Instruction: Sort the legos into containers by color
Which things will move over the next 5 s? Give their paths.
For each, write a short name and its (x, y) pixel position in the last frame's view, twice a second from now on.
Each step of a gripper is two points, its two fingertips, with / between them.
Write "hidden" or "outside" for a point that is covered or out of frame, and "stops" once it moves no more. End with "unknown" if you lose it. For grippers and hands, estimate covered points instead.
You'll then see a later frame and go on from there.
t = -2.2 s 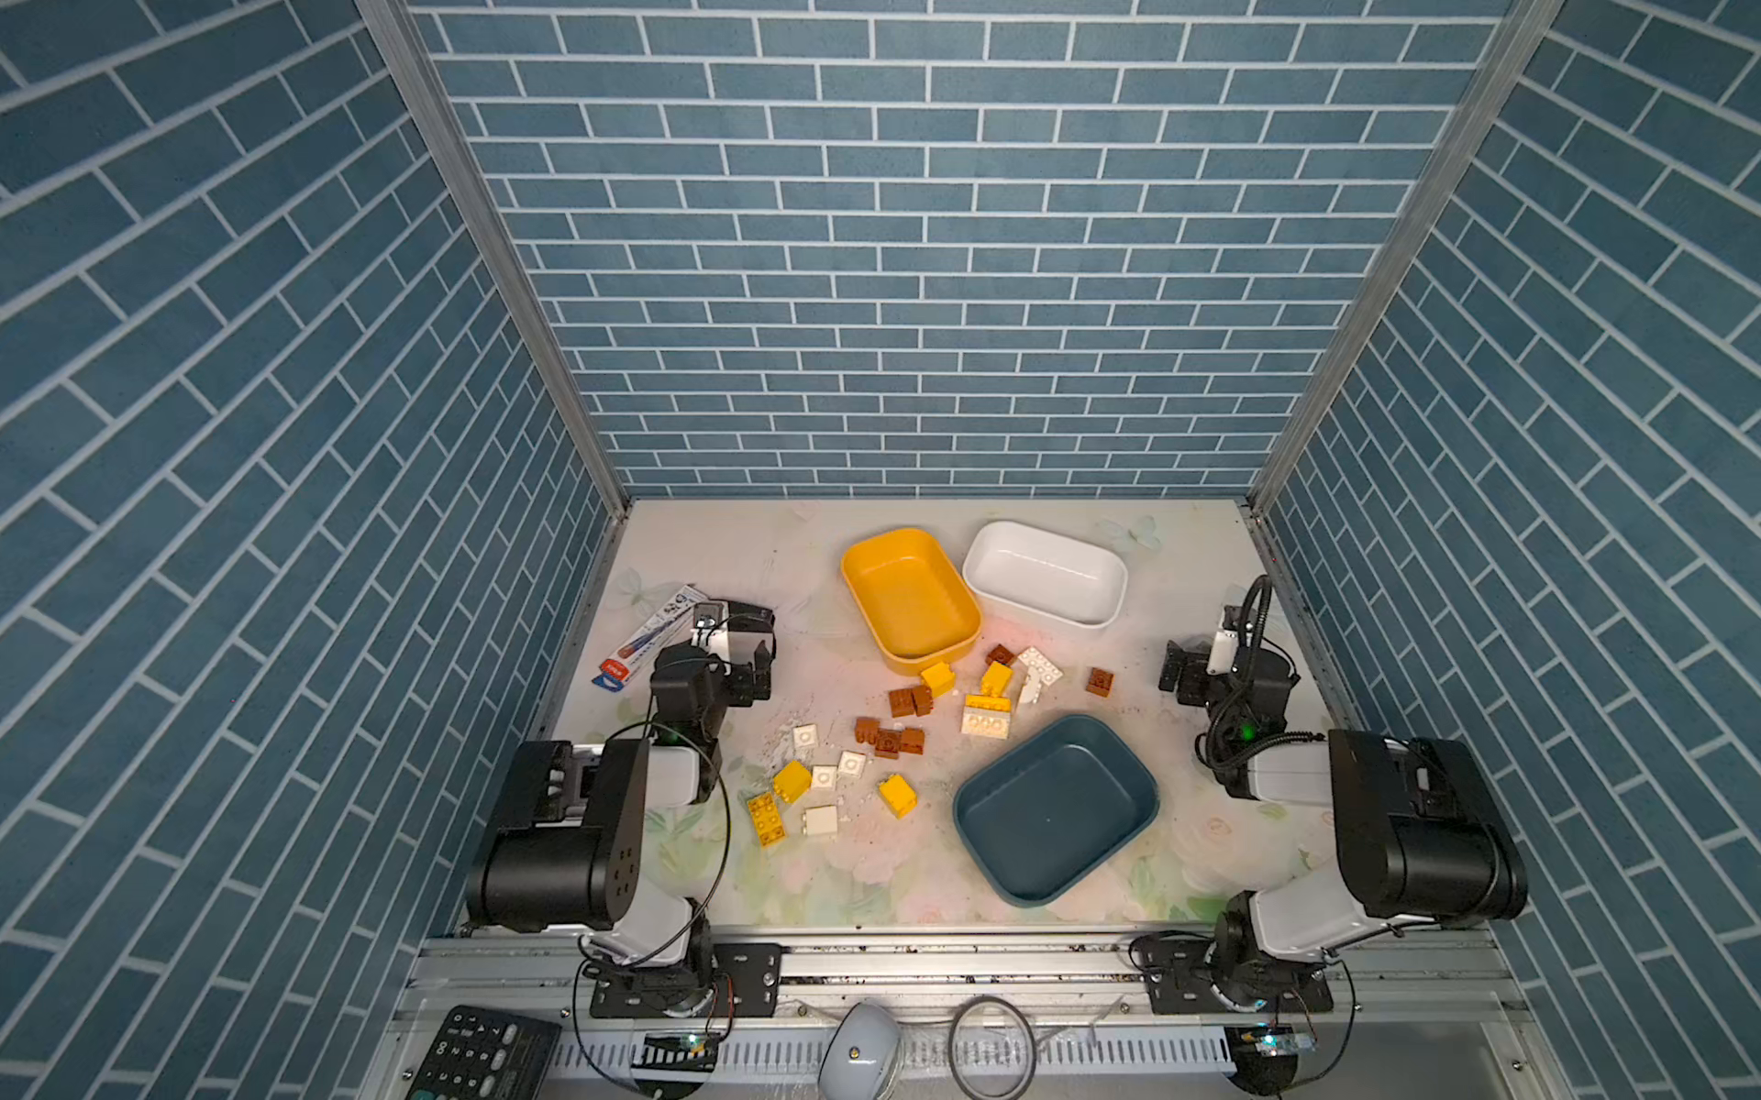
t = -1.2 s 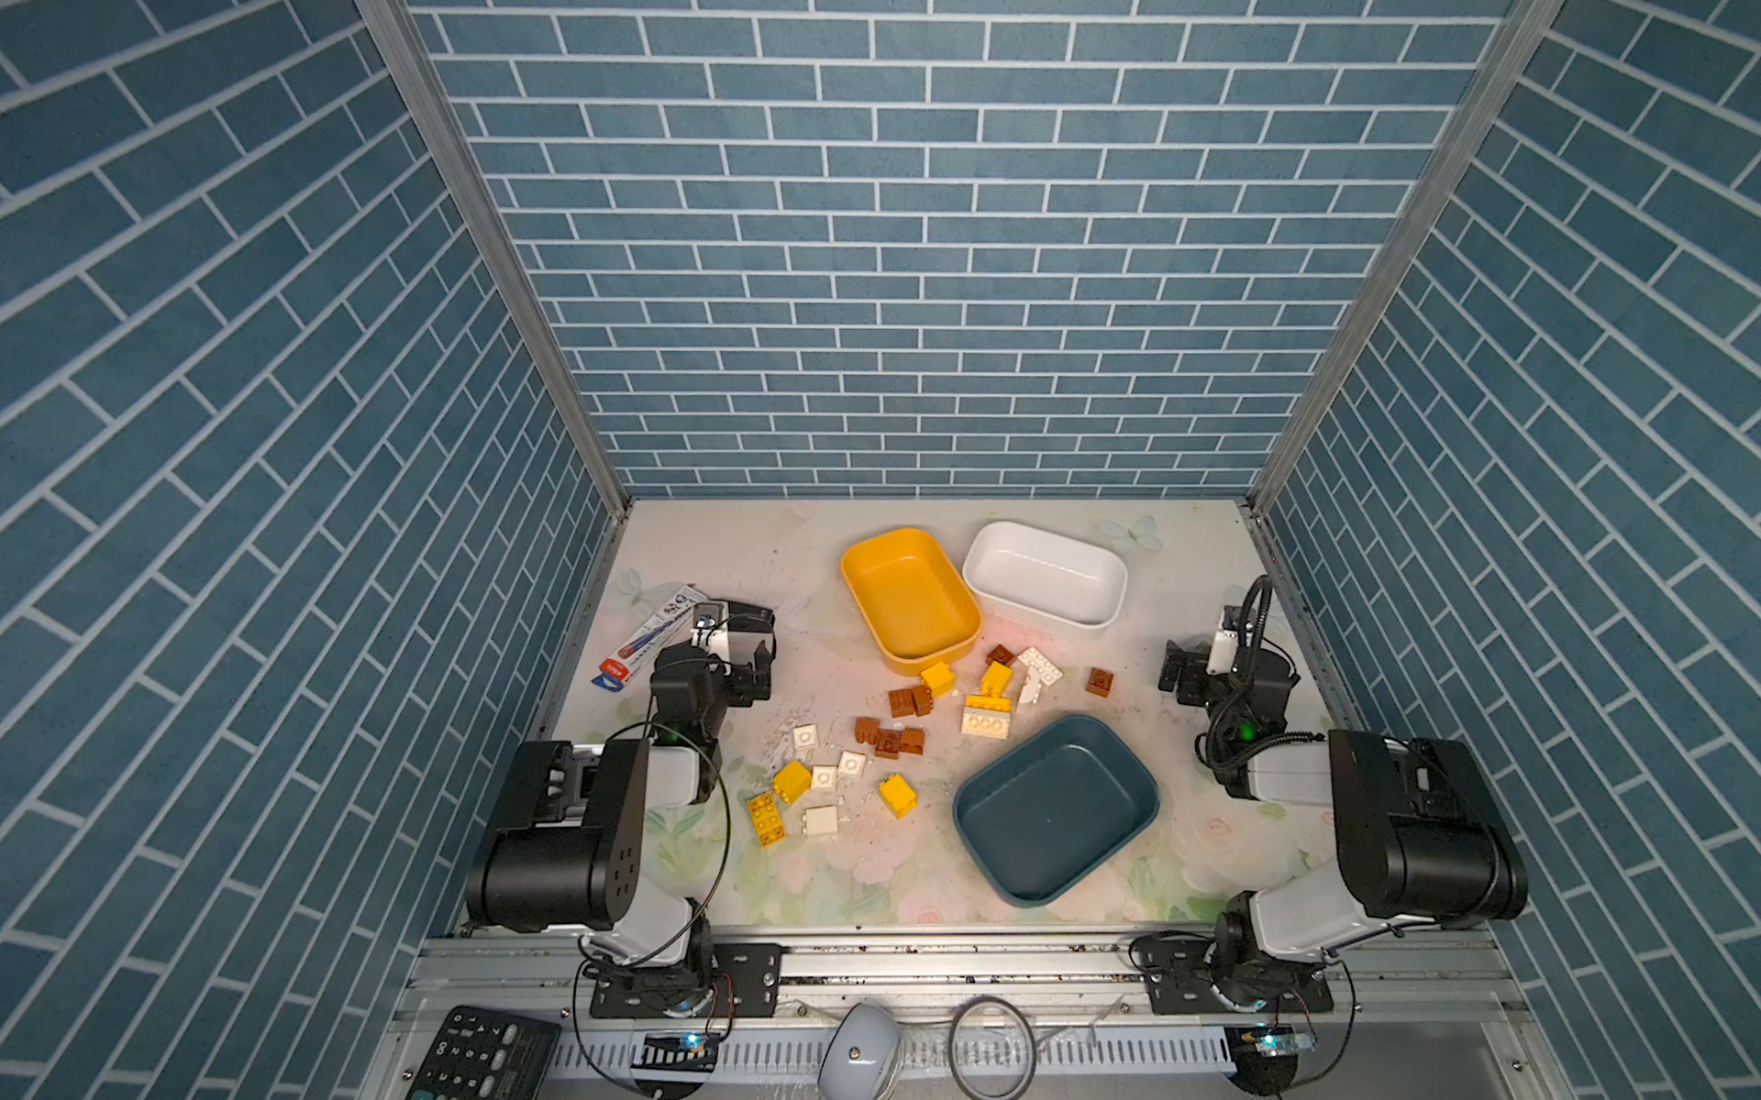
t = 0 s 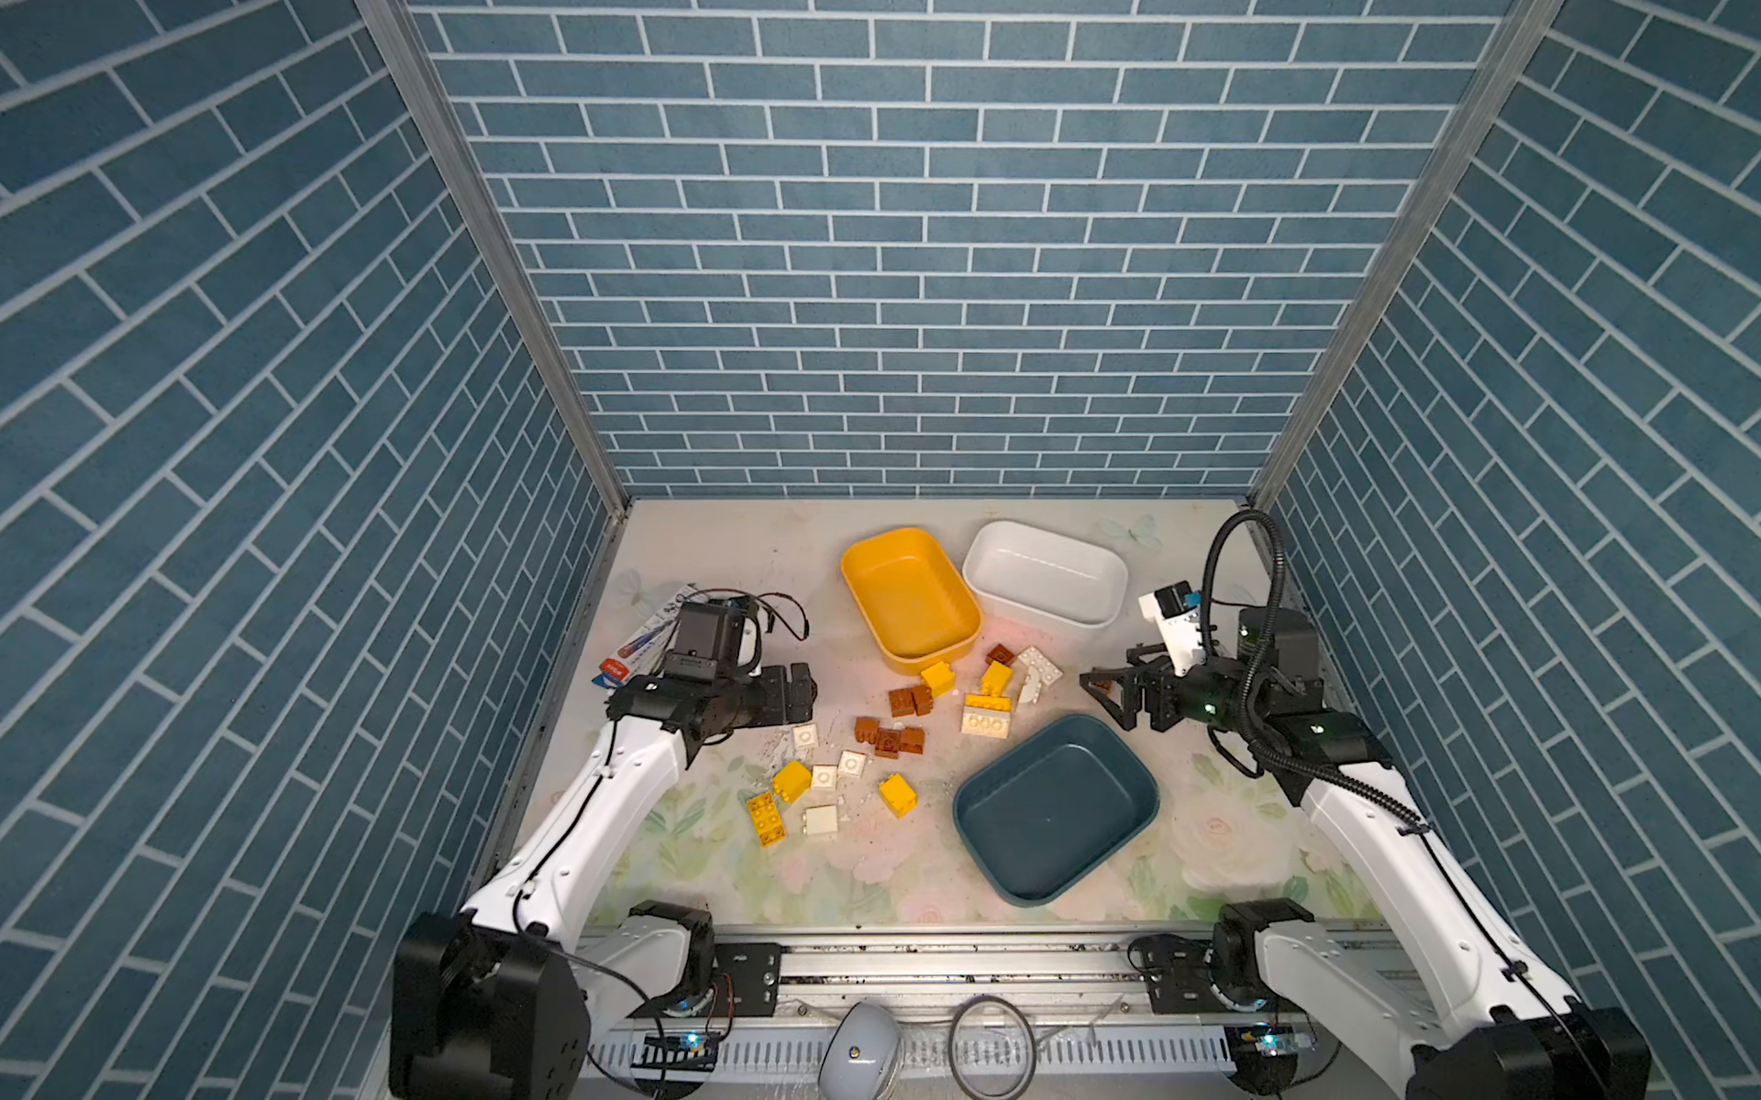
small white lego brick: (803, 737) hidden hidden hidden hidden hidden hidden (883, 597) stops
robot's left gripper: (752, 698)/(816, 691) (784, 741)/(826, 736) (798, 740)/(817, 738) (822, 642)/(844, 640) (875, 575)/(894, 575) (861, 573)/(903, 575) (821, 625)/(873, 641) (783, 728)/(824, 761) (776, 762)/(804, 798) (787, 771)/(801, 788) (830, 679)/(848, 691)
robot's right gripper: (1082, 680)/(1126, 657) (1034, 727)/(1074, 698) (1034, 727)/(1077, 698) (1026, 706)/(1069, 677) (1017, 654)/(1057, 631) (1027, 657)/(1068, 638) (1017, 666)/(1053, 650) (1015, 670)/(1048, 653) (1015, 679)/(1049, 663) (1018, 683)/(1054, 667) (1035, 660)/(1070, 648)

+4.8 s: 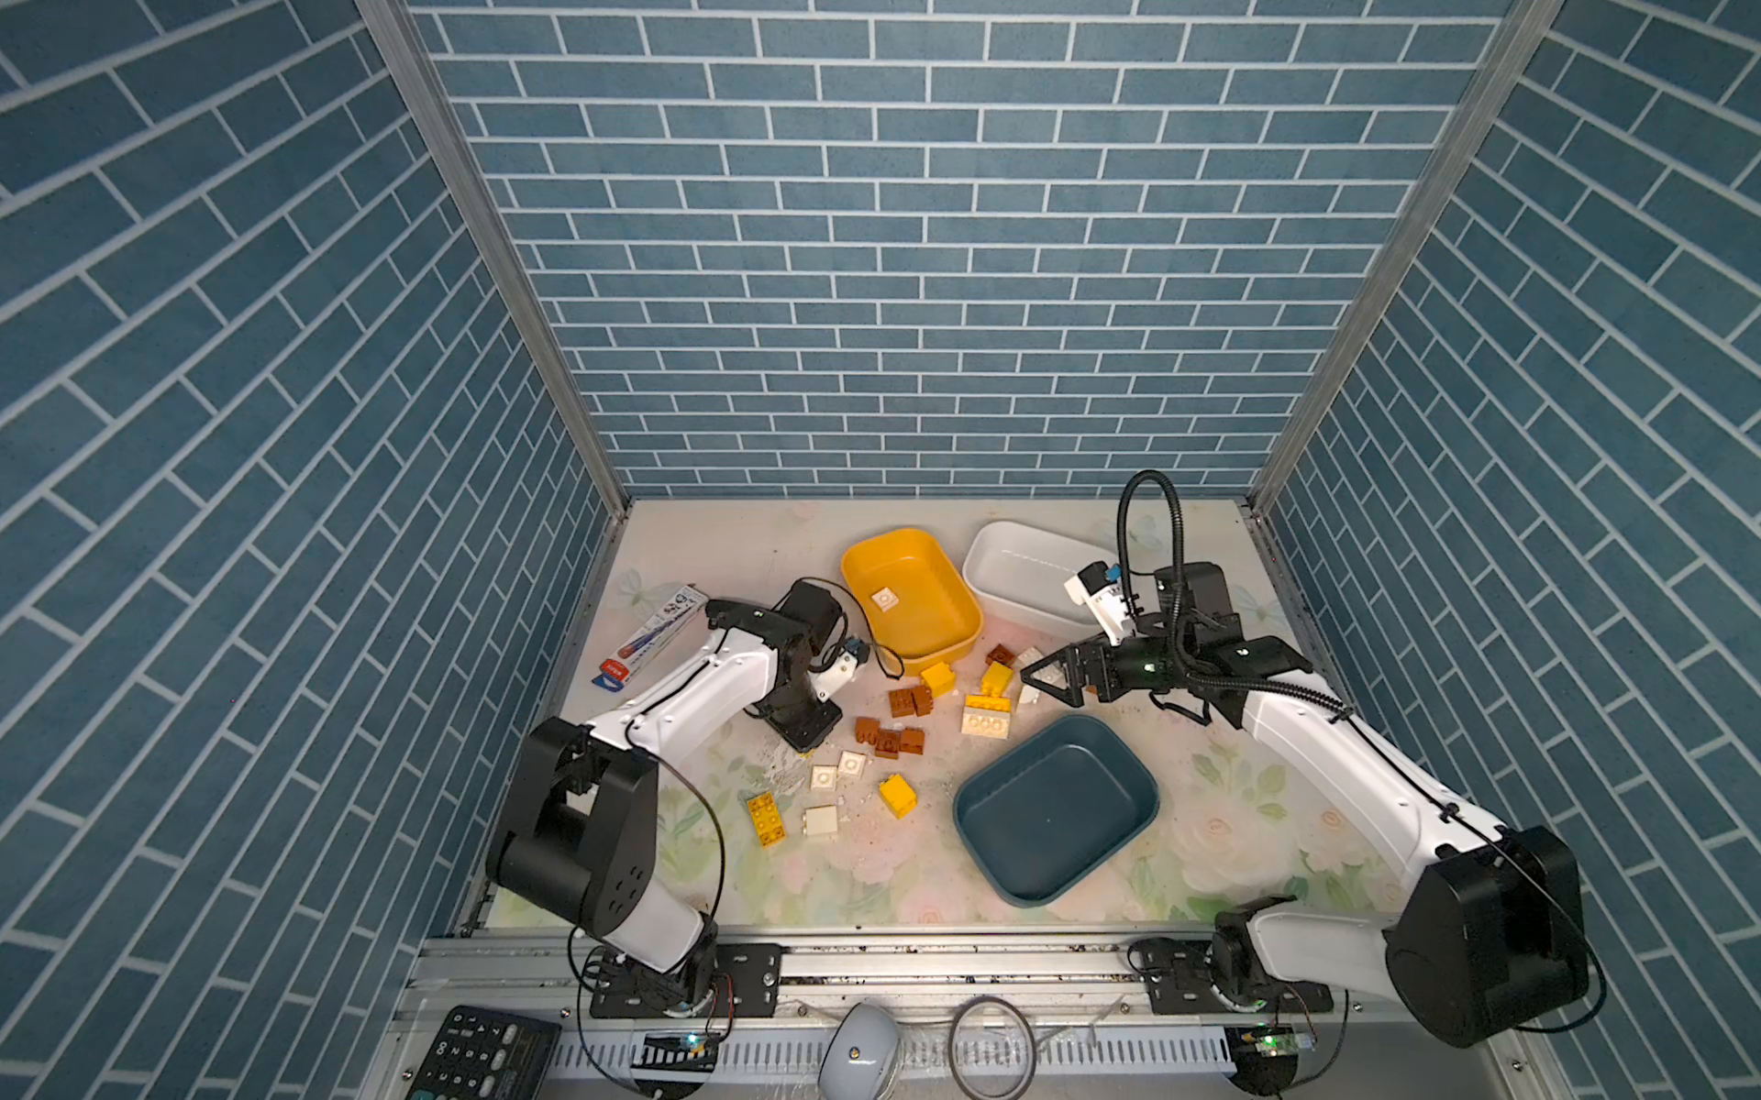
robot's left gripper: (803, 729)/(819, 743) (905, 622)/(924, 629) (971, 570)/(989, 574) (984, 545)/(1004, 550) (947, 558)/(990, 570) (811, 696)/(868, 700) (744, 817)/(796, 798) (757, 834)/(782, 823) (805, 712)/(828, 705) (942, 607)/(963, 607) (997, 576)/(1016, 579)
robot's right gripper: (1024, 674)/(1060, 659) (1054, 628)/(1091, 618) (1061, 624)/(1101, 617) (1066, 625)/(1109, 619) (1067, 632)/(1107, 627) (1040, 651)/(1075, 642) (1017, 670)/(1050, 657) (1020, 681)/(1055, 671) (1029, 661)/(1063, 653) (1061, 636)/(1101, 634) (1085, 615)/(1130, 615)

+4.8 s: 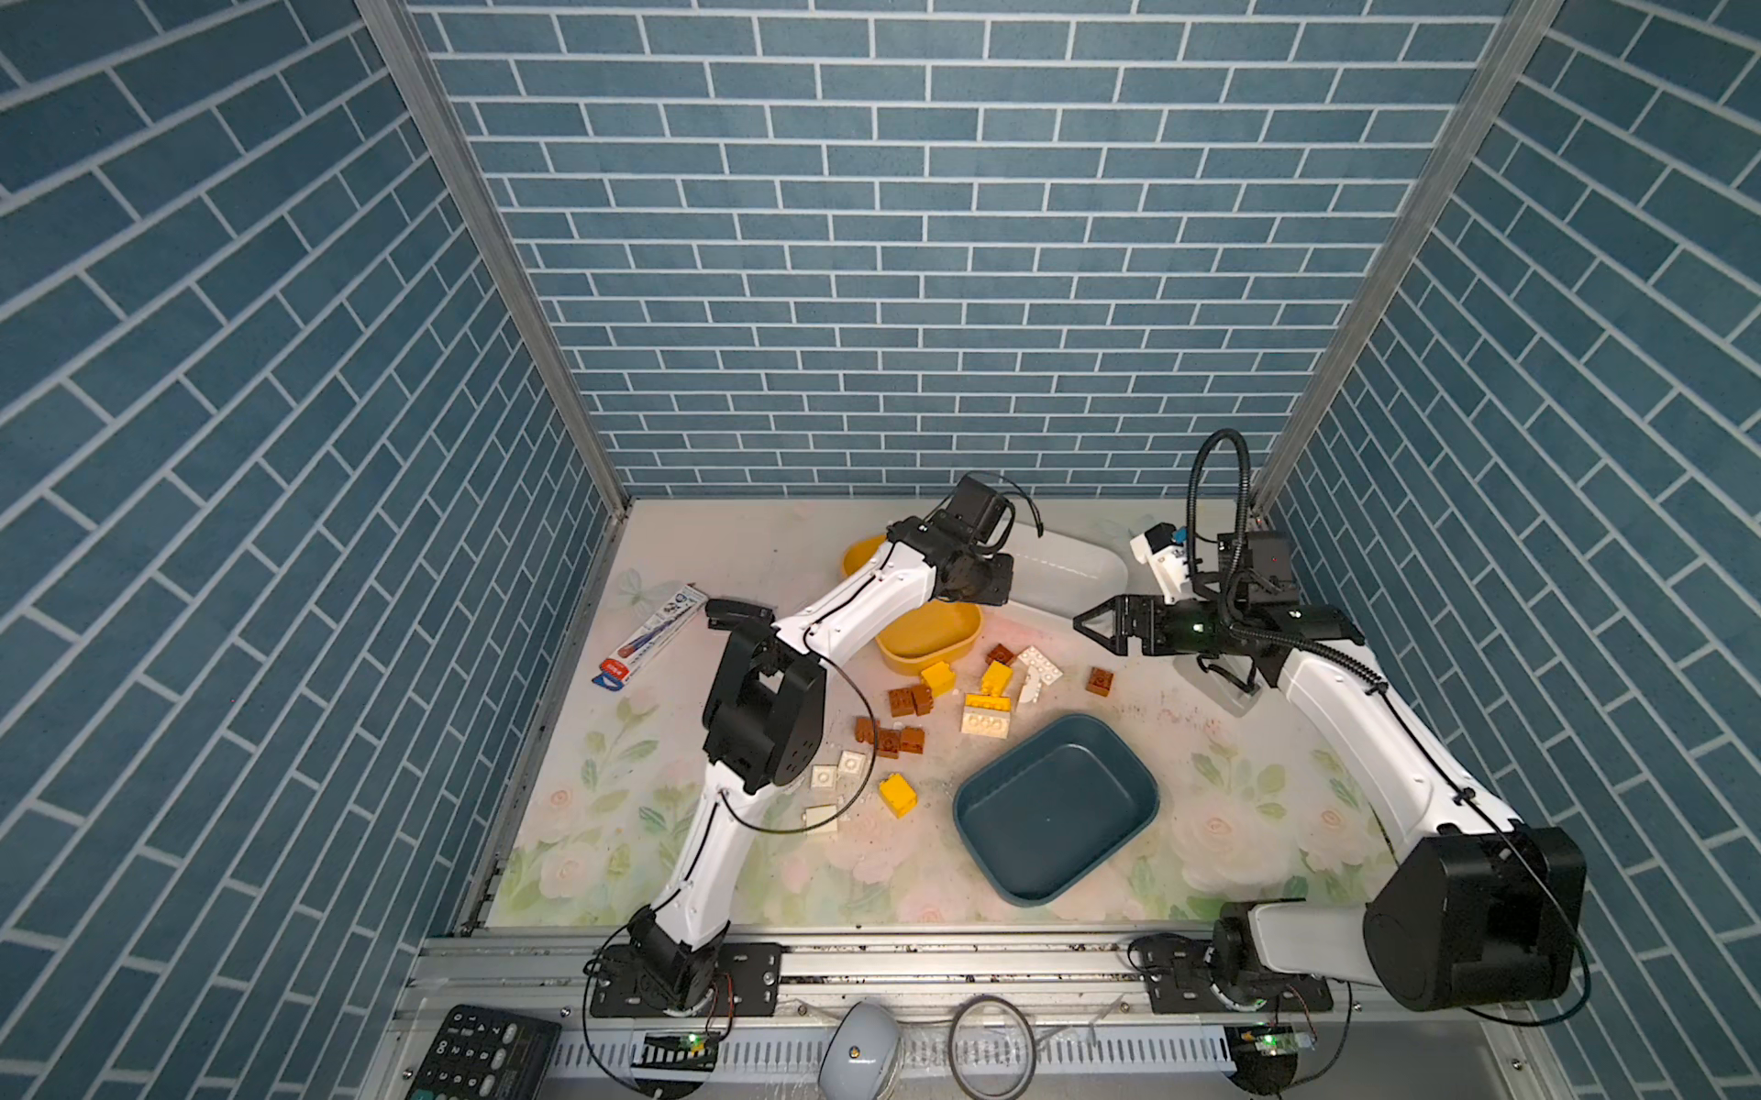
robot's left gripper: (985, 585)/(1005, 587) (998, 577)/(1021, 580) (971, 567)/(1027, 578) (876, 665)/(940, 682) (796, 799)/(858, 800) (797, 826)/(842, 823) (782, 822)/(836, 810) (793, 832)/(826, 777) (809, 840)/(825, 795) (814, 837)/(822, 814) (801, 745)/(817, 725)
robot's right gripper: (1077, 623)/(1121, 623) (1088, 609)/(1132, 610) (1084, 606)/(1125, 608) (1032, 640)/(1065, 634) (1001, 687)/(1030, 667) (1003, 702)/(1034, 680) (1006, 710)/(1039, 688) (1008, 700)/(1041, 675) (1017, 699)/(1049, 677) (1020, 701)/(1052, 681) (1026, 688)/(1058, 671)

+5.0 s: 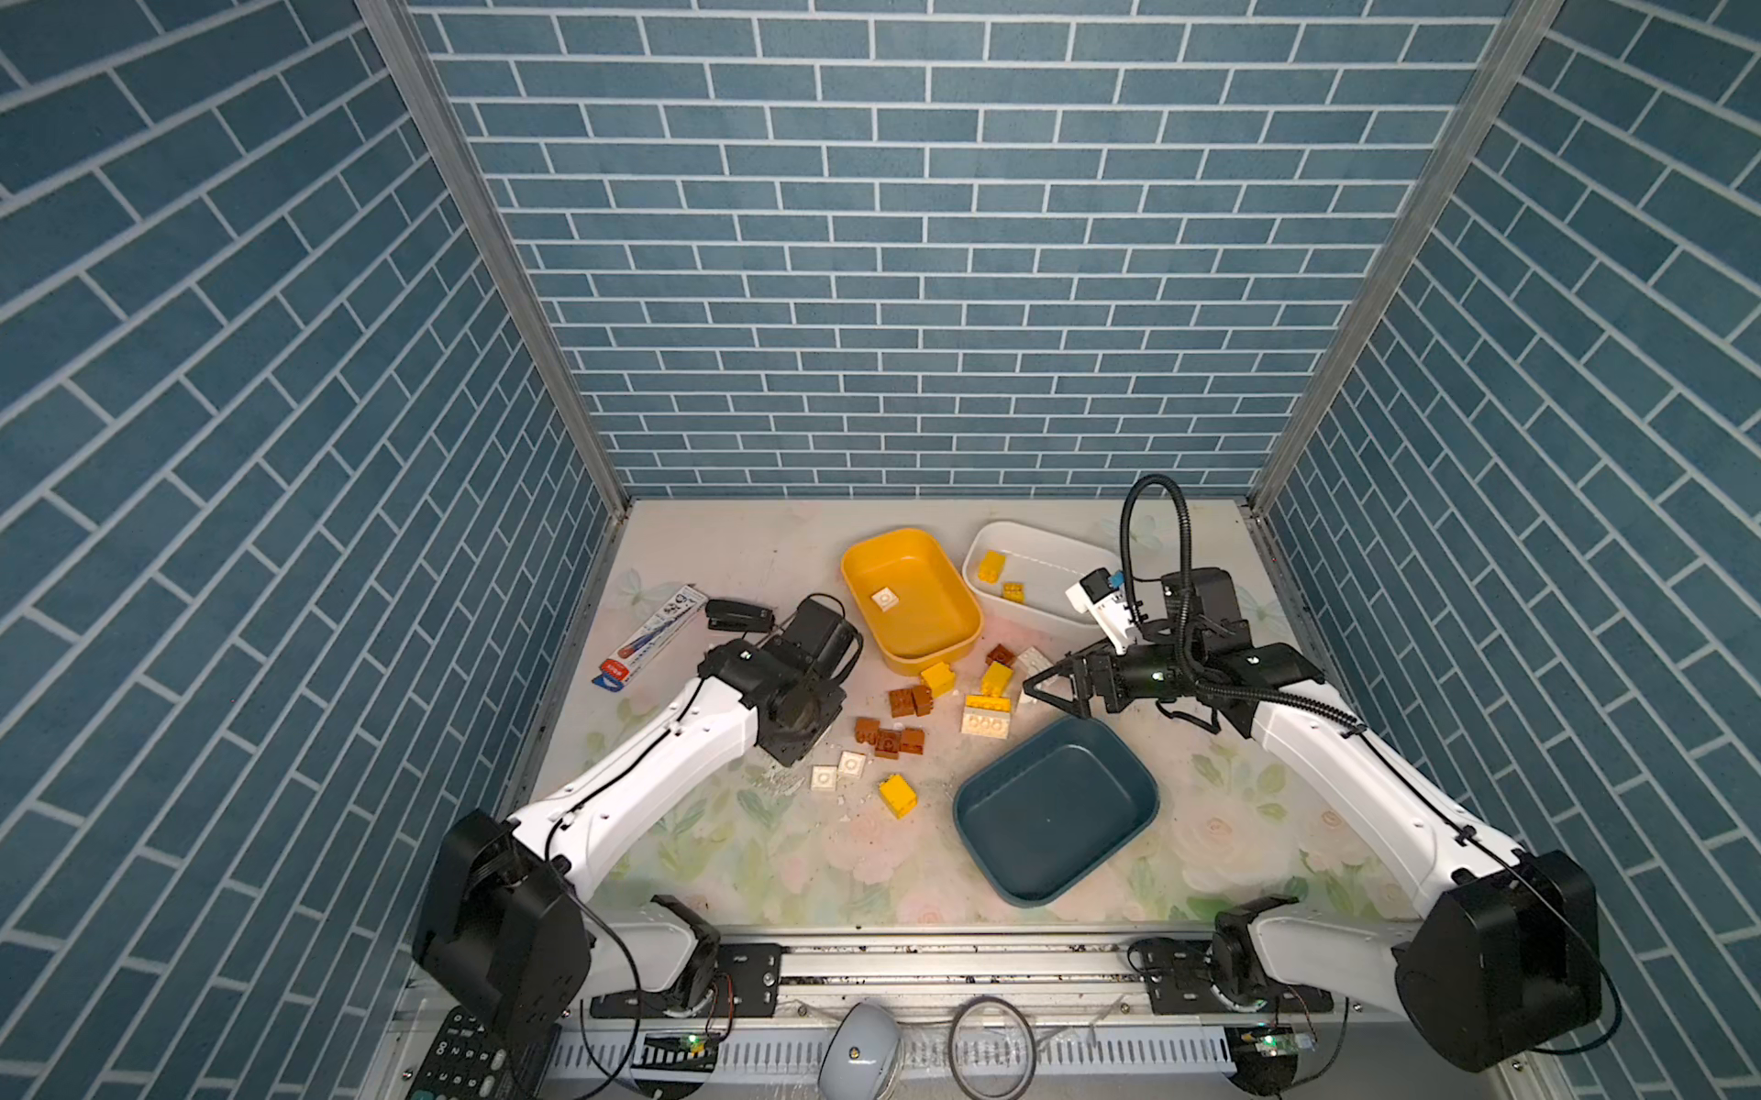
robot's left gripper: (803, 734)/(818, 714) (869, 634)/(889, 625) (879, 613)/(913, 602) (835, 659)/(888, 648) (794, 786)/(847, 780) (800, 793)/(843, 794) (812, 779)/(834, 780) (824, 717)/(847, 720) (874, 612)/(894, 618) (867, 558)/(885, 566) (863, 560)/(903, 579)
robot's right gripper: (1027, 686)/(1058, 668) (1034, 654)/(1067, 640) (1045, 646)/(1079, 634) (1047, 650)/(1079, 639) (1046, 660)/(1077, 650) (1047, 664)/(1078, 653) (1049, 670)/(1080, 659) (1047, 663)/(1078, 652) (1049, 639)/(1081, 630) (1054, 630)/(1087, 625) (1055, 626)/(1089, 622)

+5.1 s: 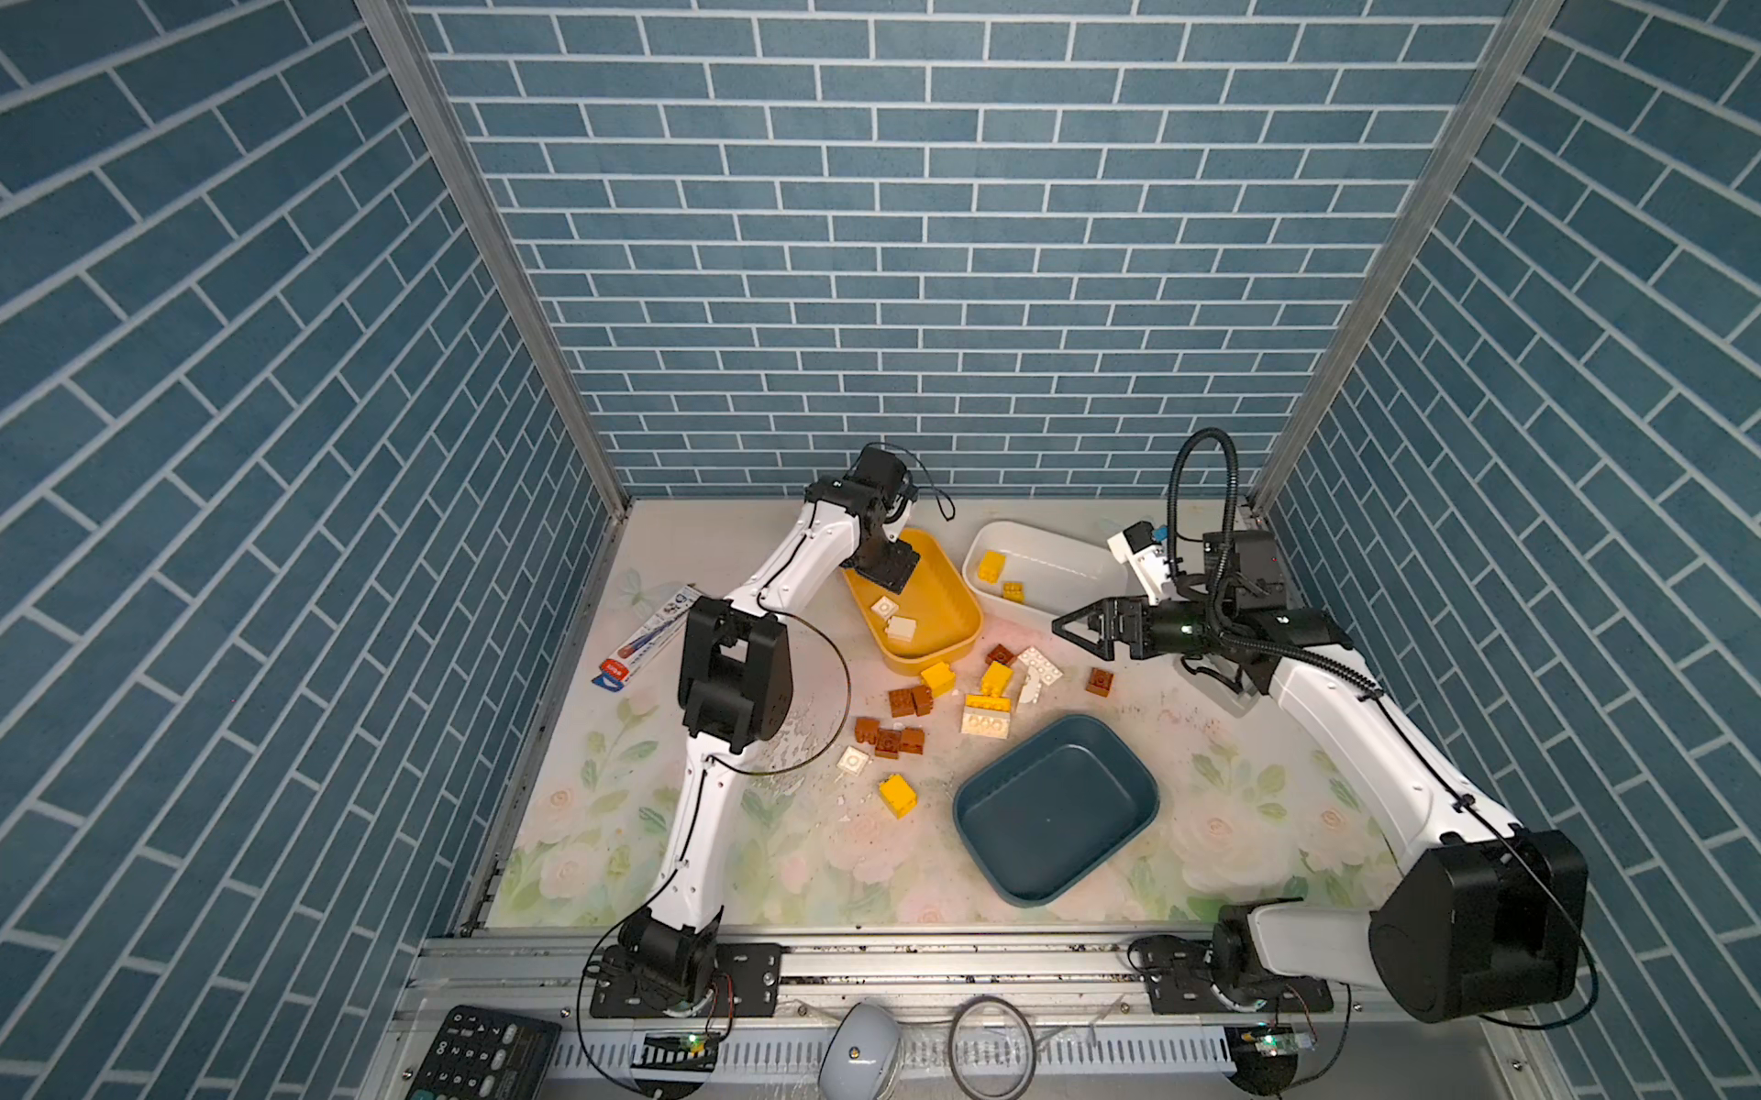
small white lego brick: (853, 759) (853, 759) hidden hidden hidden hidden hidden hidden (911, 575) stops
robot's left gripper: (862, 561)/(903, 581) (845, 650)/(895, 676) (833, 740)/(875, 760) (841, 754)/(872, 769) (844, 760)/(863, 769) (871, 635)/(891, 642) (898, 578)/(916, 586) (878, 573)/(911, 587) (845, 610)/(892, 624) (828, 708)/(879, 718) (829, 714)/(880, 690)

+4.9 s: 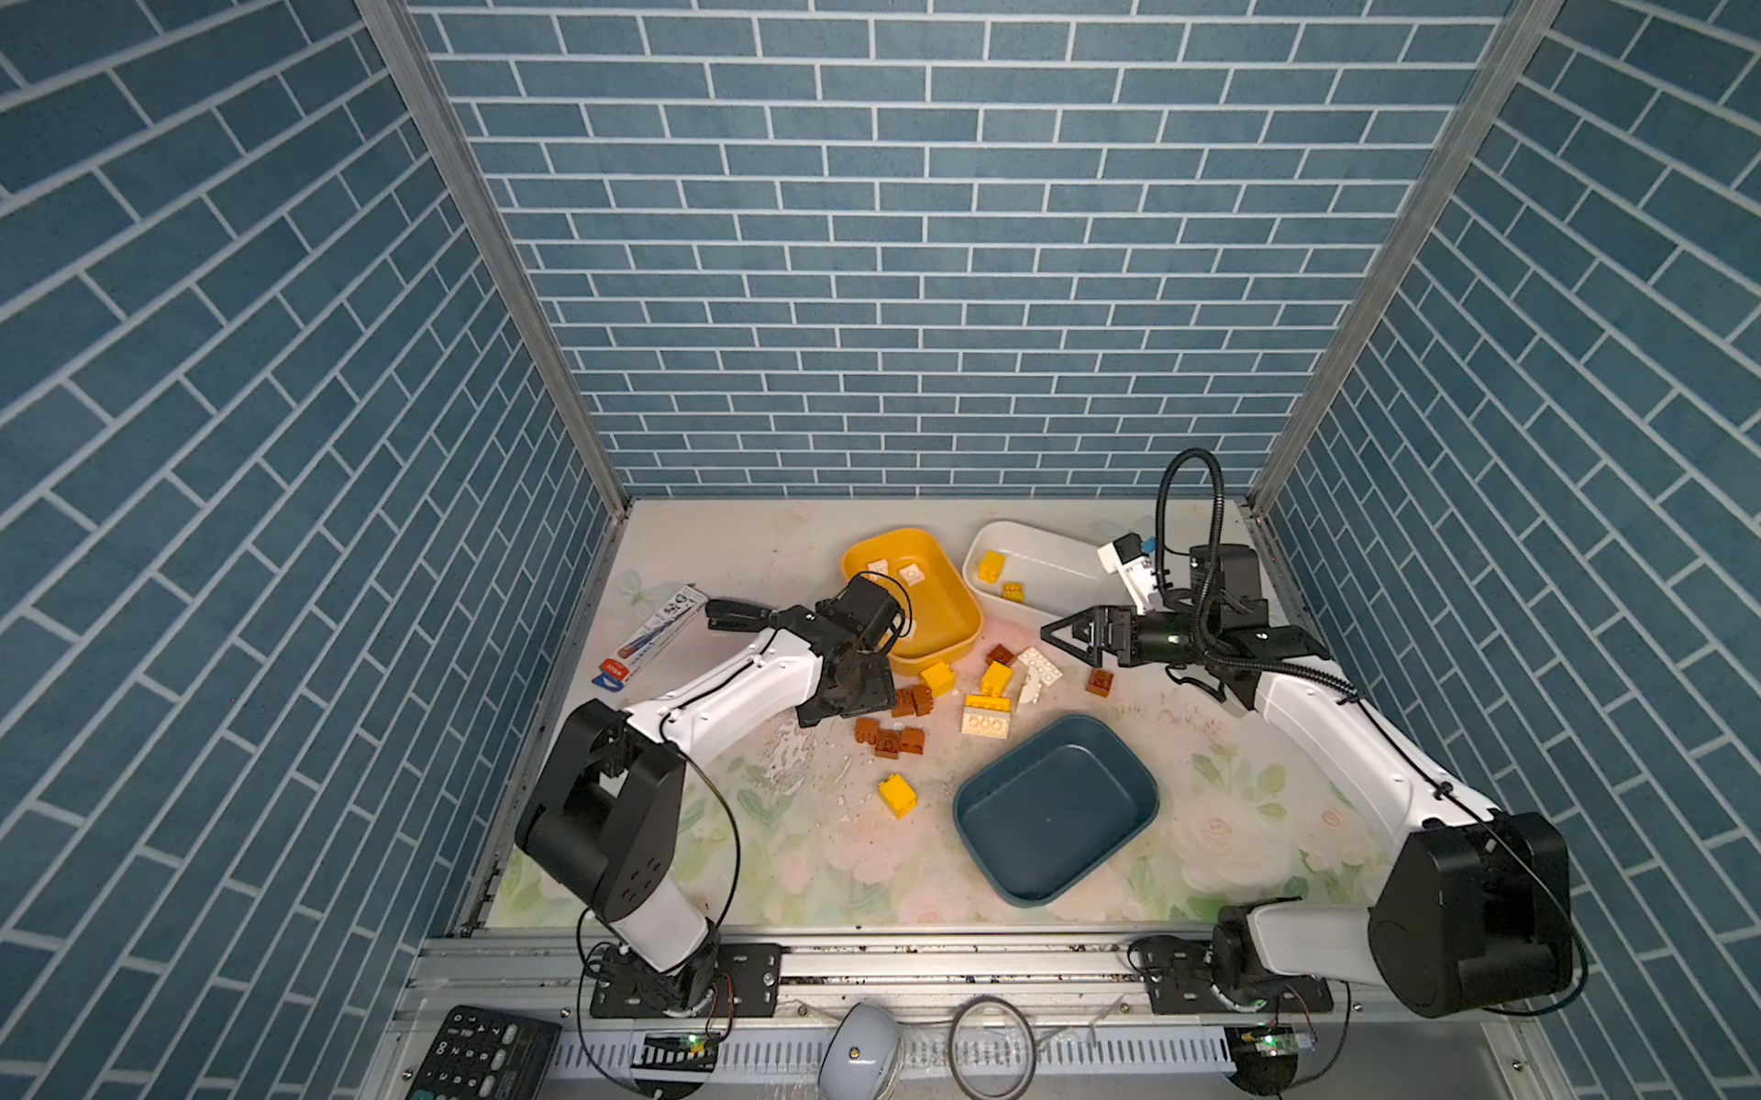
small brown lego brick: (867, 729) hidden hidden hidden hidden hidden hidden (991, 844) stops
robot's left gripper: (825, 711)/(880, 699) (853, 748)/(883, 707) (864, 748)/(879, 719) (862, 740)/(871, 726) (868, 702)/(882, 693) (957, 765)/(975, 769) (989, 803)/(1021, 823) (941, 750)/(990, 783) (868, 730)/(907, 757) (866, 724)/(898, 749) (872, 740)/(906, 759)
robot's right gripper: (1043, 632)/(1072, 631) (1042, 633)/(1071, 631) (1041, 639)/(1068, 638) (1044, 643)/(1071, 643) (1049, 640)/(1076, 640) (1053, 645)/(1081, 644) (1062, 656)/(1091, 654) (1064, 669)/(1090, 667) (1052, 678)/(1078, 673) stops

